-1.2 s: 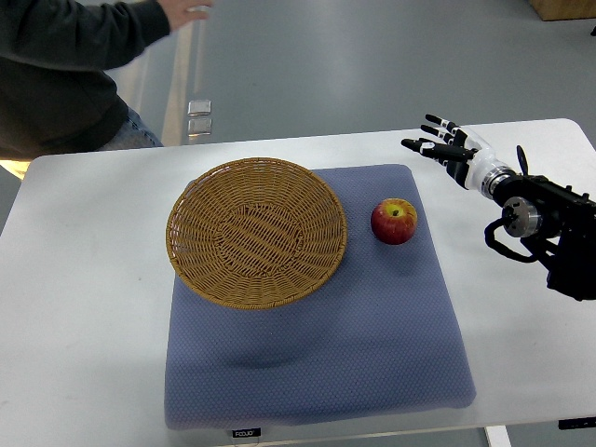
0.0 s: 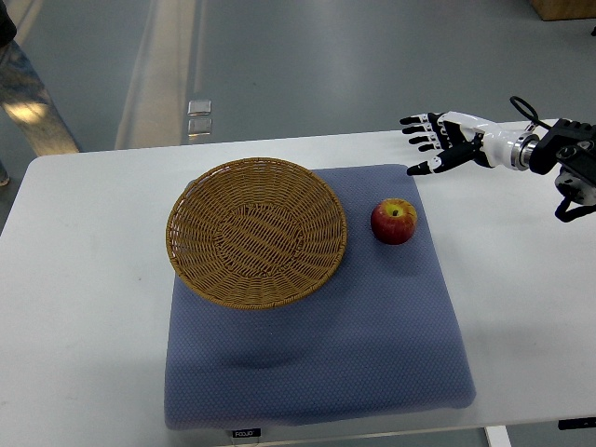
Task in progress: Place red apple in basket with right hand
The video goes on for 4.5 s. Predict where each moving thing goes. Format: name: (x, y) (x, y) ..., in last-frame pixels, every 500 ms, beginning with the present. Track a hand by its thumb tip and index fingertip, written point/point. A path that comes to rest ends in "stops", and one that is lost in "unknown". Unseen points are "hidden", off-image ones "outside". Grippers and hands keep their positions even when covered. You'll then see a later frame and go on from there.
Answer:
red apple: (394, 222) (394, 222) (394, 222) (394, 221) (372, 193) (324, 167) (287, 202) (264, 224) stops
white and black robot hand: (408, 171)/(400, 121) (419, 207)/(388, 156) (415, 233)/(374, 186) (407, 242)/(369, 202) (384, 212)/(351, 177) (339, 187)/(301, 150) (306, 222)/(259, 184) (283, 231)/(230, 188) (315, 176)/(292, 123) (366, 138)/(380, 98)

